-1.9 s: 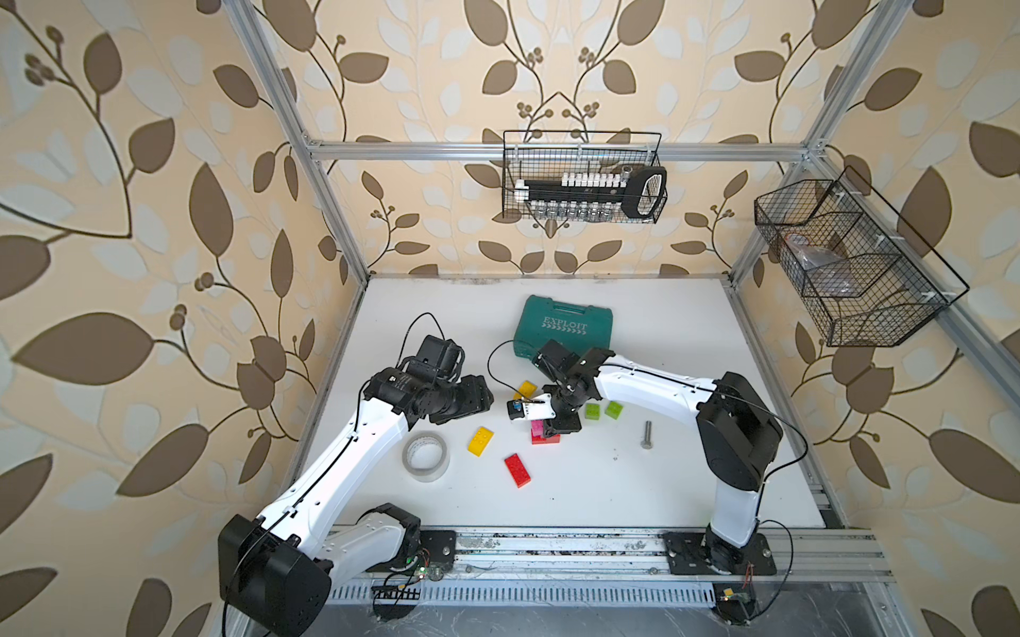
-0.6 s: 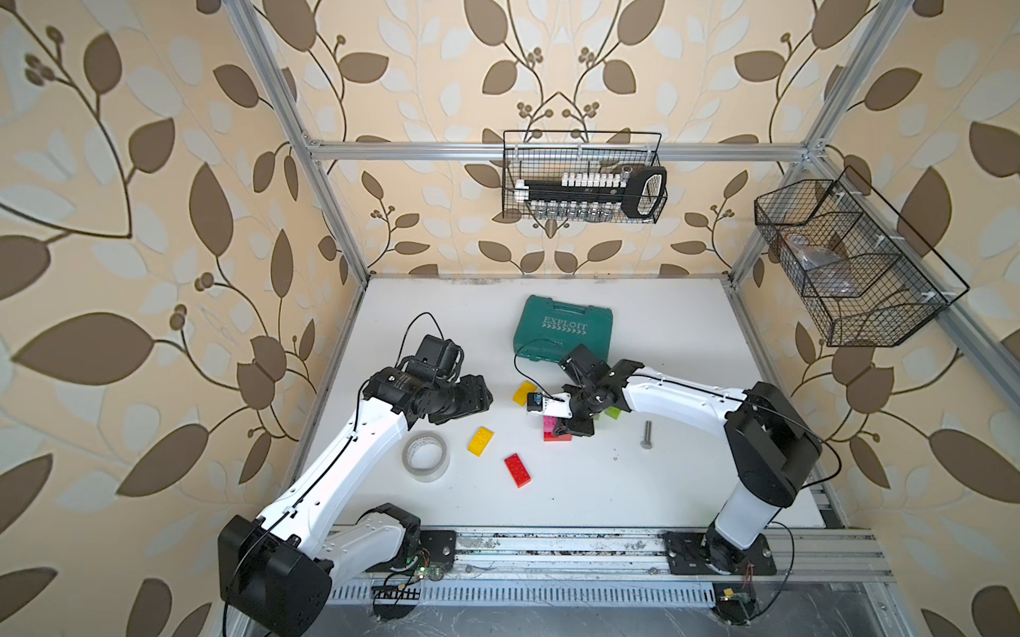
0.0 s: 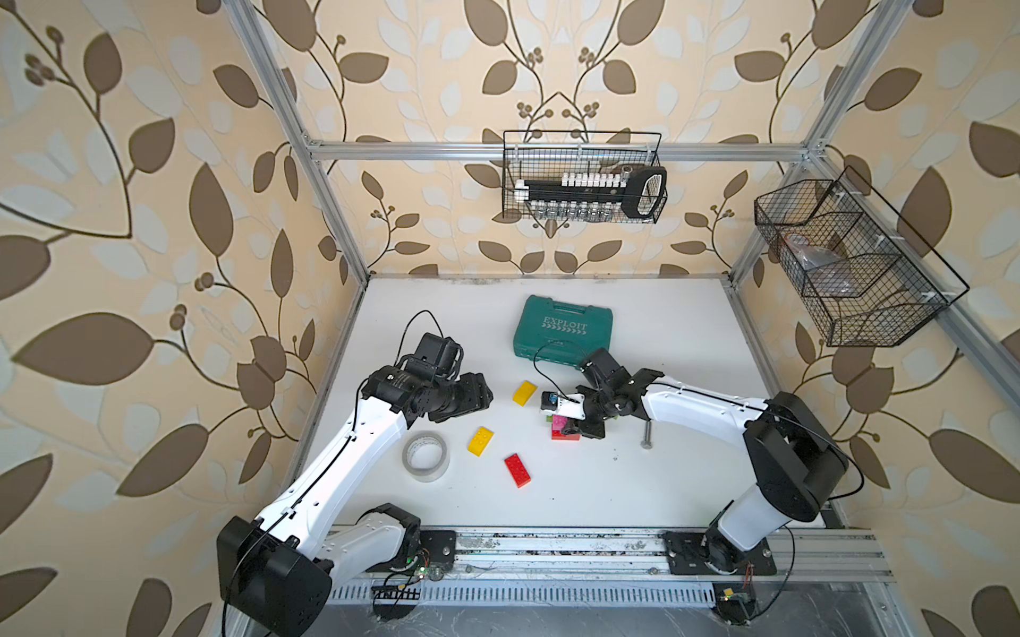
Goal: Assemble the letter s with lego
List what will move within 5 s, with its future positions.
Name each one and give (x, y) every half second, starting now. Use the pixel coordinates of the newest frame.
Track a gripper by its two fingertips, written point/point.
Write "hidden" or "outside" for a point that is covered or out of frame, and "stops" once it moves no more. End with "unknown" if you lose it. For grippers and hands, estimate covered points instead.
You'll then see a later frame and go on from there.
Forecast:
robot's left gripper: (463, 405)/(491, 396) (463, 403)/(491, 395) (463, 403)/(491, 394) (462, 402)/(491, 393) (466, 407)/(492, 399) (487, 429)/(516, 426) (479, 420)/(512, 425) (465, 433)/(497, 439) (470, 443)/(494, 448) (477, 434)/(489, 438) (542, 456)/(550, 469)
robot's right gripper: (564, 430)/(564, 418) (565, 429)/(565, 418) (568, 432)/(569, 412) (572, 417)/(576, 391) (612, 373)/(630, 362) (646, 374)/(664, 371) (643, 384)/(660, 381) (639, 388)/(655, 384) stops

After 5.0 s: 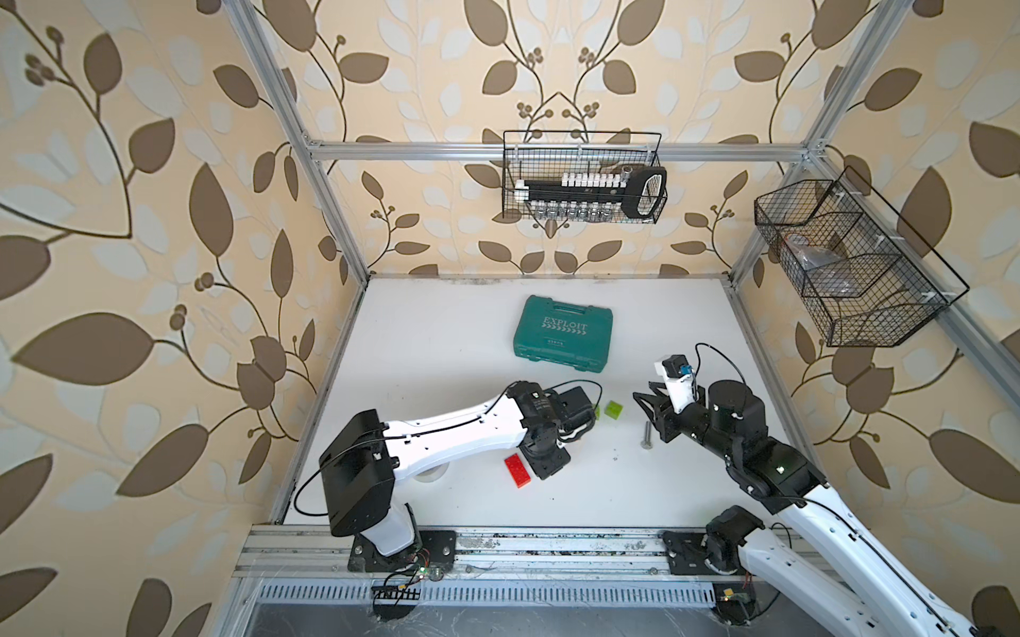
robot's left gripper: (539, 452)/(547, 465) (562, 478)/(565, 492) (563, 457)/(568, 492) (512, 392)/(539, 419) (506, 393)/(536, 415) stops
robot's right gripper: (636, 394)/(648, 386) (642, 395)/(655, 386) (636, 401)/(650, 389) (588, 474)/(596, 456) (573, 492)/(583, 469) (565, 497)/(576, 469) (556, 486)/(564, 468) (563, 495)/(577, 465) (564, 495)/(579, 465) (564, 501)/(574, 481) (566, 496)/(574, 481)

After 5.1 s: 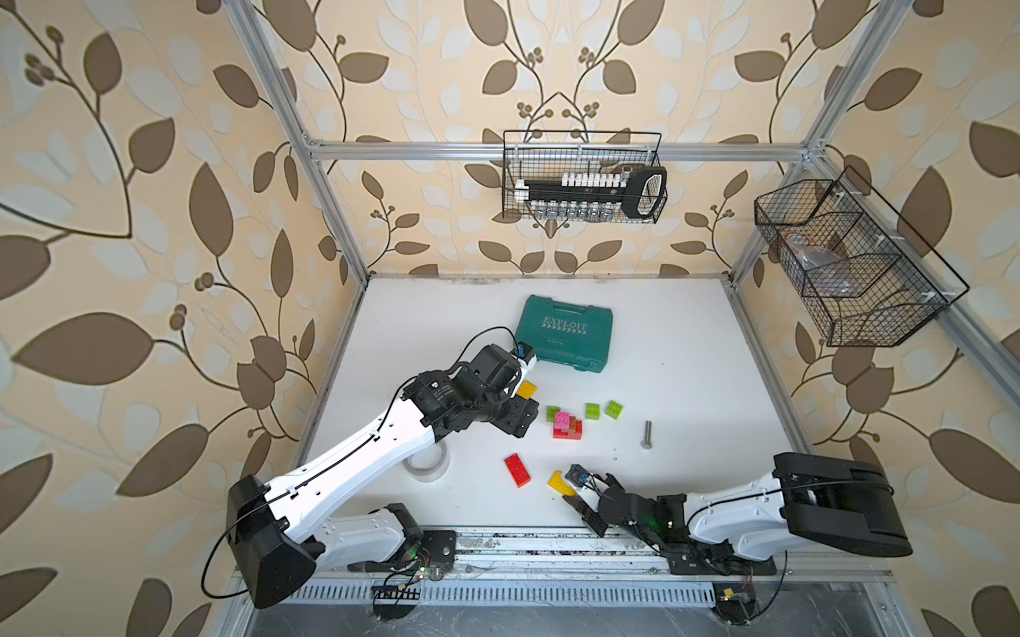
yellow lego brick: (561, 484) (558, 484) (556, 473) (586, 398) (577, 406) (571, 411) stops
robot's left gripper: (505, 396)/(535, 415) (504, 395)/(535, 414) (499, 386)/(527, 392) (531, 399)/(554, 391) (536, 421)/(557, 403) (544, 418)/(562, 398) (550, 426)/(568, 405) stops
robot's right gripper: (566, 497)/(575, 481) (564, 495)/(571, 484) (565, 483)/(570, 471) (595, 409)/(600, 398) (584, 413)/(586, 402) (579, 418)/(580, 407) stops

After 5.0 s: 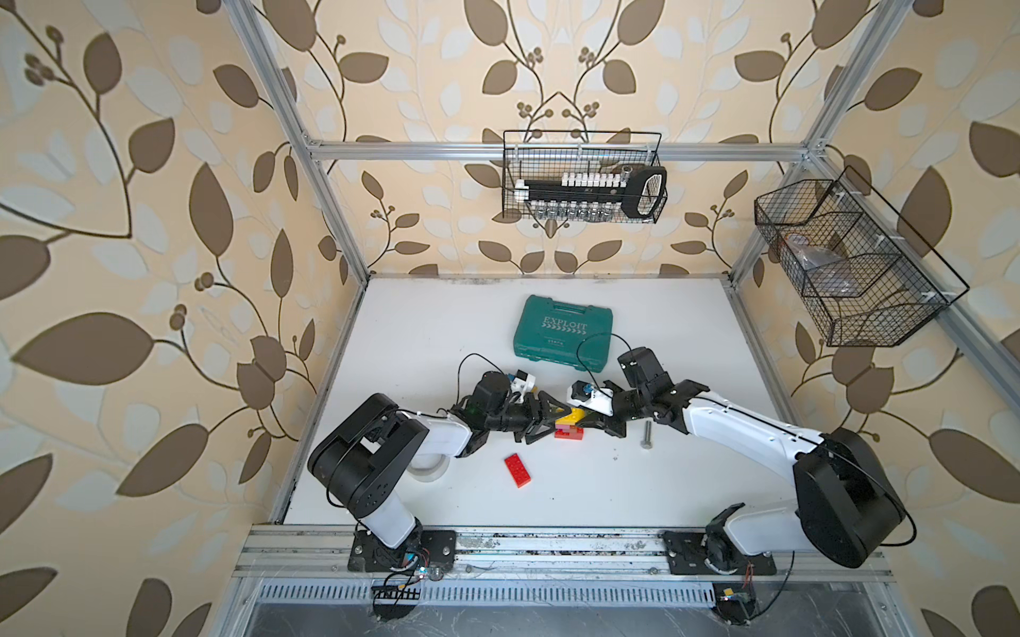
robot's left gripper: (557, 426)/(570, 411) (557, 427)/(569, 413) (557, 426)/(569, 414) (558, 425)/(568, 414) (558, 425)/(568, 414) (558, 425)/(568, 414) (558, 425)/(567, 414) (553, 430)/(569, 413) (545, 417)/(568, 402) (513, 406)/(540, 392) (507, 405)/(536, 390)
robot's right gripper: (578, 422)/(578, 411) (578, 422)/(578, 411) (578, 422)/(579, 412) (578, 422)/(579, 412) (578, 422)/(579, 412) (578, 422)/(579, 412) (579, 423)/(580, 411) (579, 426)/(581, 409) (594, 409)/(607, 378) (573, 461)/(592, 429) (575, 442)/(600, 416)

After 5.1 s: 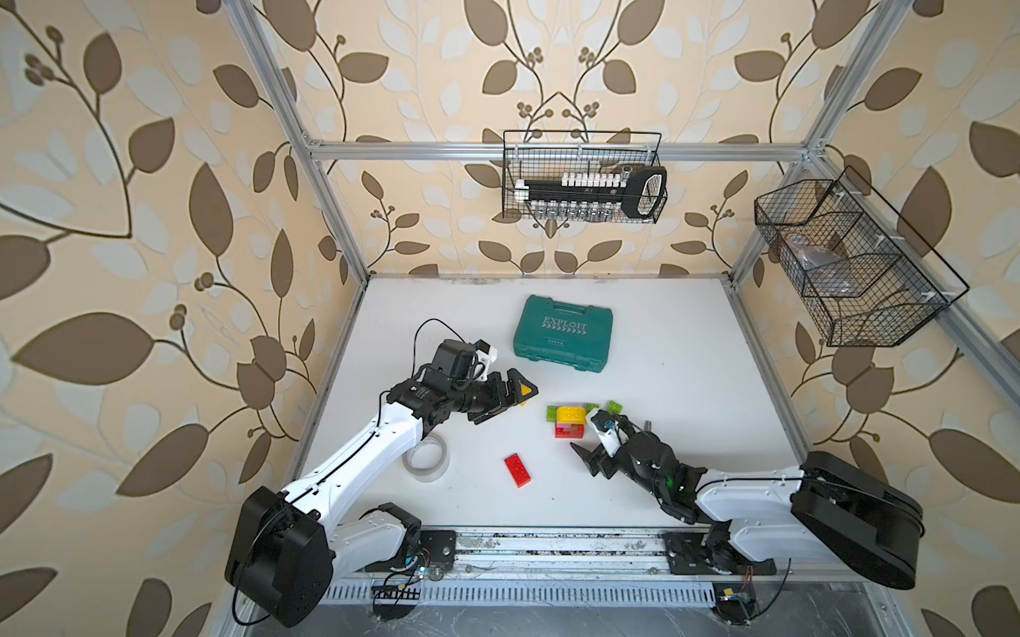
red, orange and pink lego stack: (569, 427) (569, 427) (564, 430) (564, 430) (560, 429) (538, 416) (488, 399) (479, 402) (470, 405) stops
yellow lego brick: (571, 414) (571, 414) (567, 419) (567, 420) (562, 419) (541, 401) (490, 375) (484, 381) (477, 386) stops
robot's left gripper: (507, 405)/(535, 390) (504, 404)/(533, 388) (503, 403)/(531, 387) (503, 403)/(531, 387) (503, 403)/(530, 387) (480, 375)/(511, 361) (444, 372)/(481, 360) (435, 377)/(474, 365) (435, 379)/(474, 367) (436, 383)/(474, 371) (487, 441)/(523, 436)
robot's right gripper: (574, 443)/(598, 417) (564, 442)/(585, 415) (561, 452)/(576, 428) (567, 449)/(579, 432) (566, 444)/(572, 433) (547, 420)/(551, 410) (486, 403)/(492, 400) (471, 407)/(478, 407) (471, 405)/(483, 407) (483, 386)/(498, 384) (586, 362)/(611, 352)

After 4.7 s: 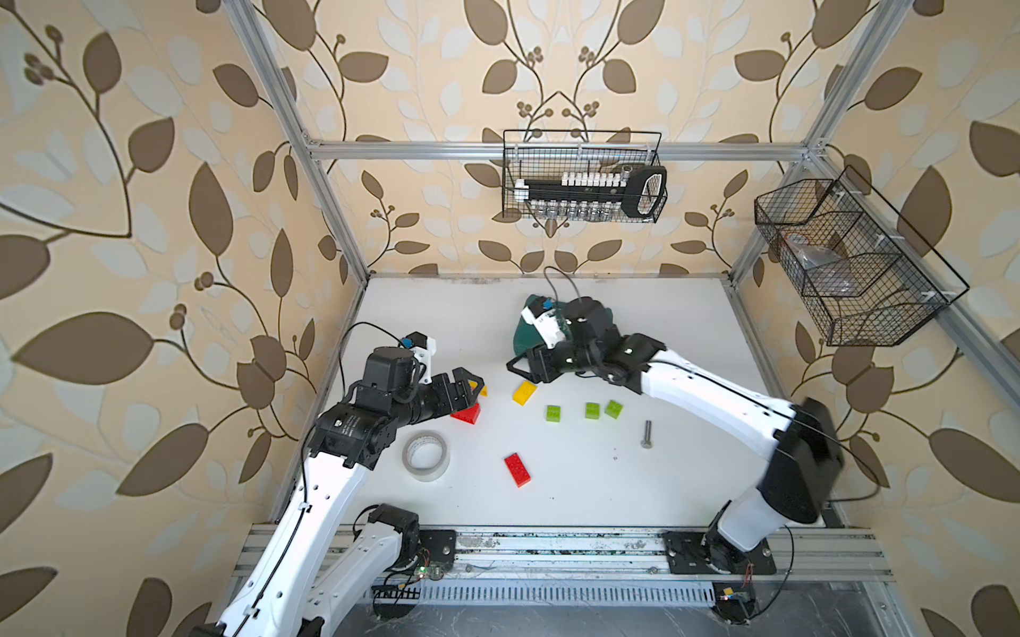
red lego brick: (516, 470) (516, 470) (516, 470) (523, 466) hidden (558, 452) stops
robot's left gripper: (448, 395)/(482, 383) (498, 466)/(539, 465) (497, 475)/(533, 466) (510, 474)/(524, 469) (562, 433)/(573, 440) (556, 450)/(558, 462) (559, 446)/(559, 459) (562, 432)/(561, 461) (517, 363)/(532, 380) (487, 390)/(492, 391) (479, 394)/(484, 395)
robot's right gripper: (510, 366)/(526, 358) (626, 355)/(652, 352) (633, 364)/(659, 363) (636, 367)/(663, 365) (646, 370)/(670, 367) (649, 372)/(672, 367) (647, 373)/(670, 368) (638, 378)/(665, 372) (627, 376)/(649, 380) (581, 397)/(602, 399) (583, 403)/(604, 404)

